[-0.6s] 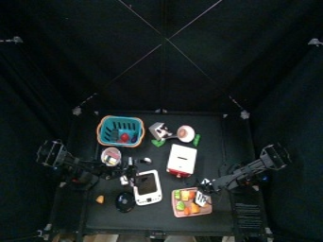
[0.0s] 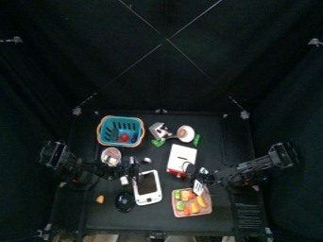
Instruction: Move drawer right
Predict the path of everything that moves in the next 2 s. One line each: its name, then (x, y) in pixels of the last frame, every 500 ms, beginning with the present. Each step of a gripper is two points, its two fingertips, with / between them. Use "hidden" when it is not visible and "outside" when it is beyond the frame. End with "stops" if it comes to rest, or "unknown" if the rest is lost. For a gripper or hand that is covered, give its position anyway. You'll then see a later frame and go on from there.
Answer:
robot's left gripper: (151, 164)/(153, 175) (149, 164)/(150, 169) (146, 163)/(147, 167) stops
robot's right gripper: (187, 187)/(189, 183) (173, 180)/(173, 179) (162, 164)/(163, 163) (164, 160)/(165, 159) (169, 160)/(170, 159)

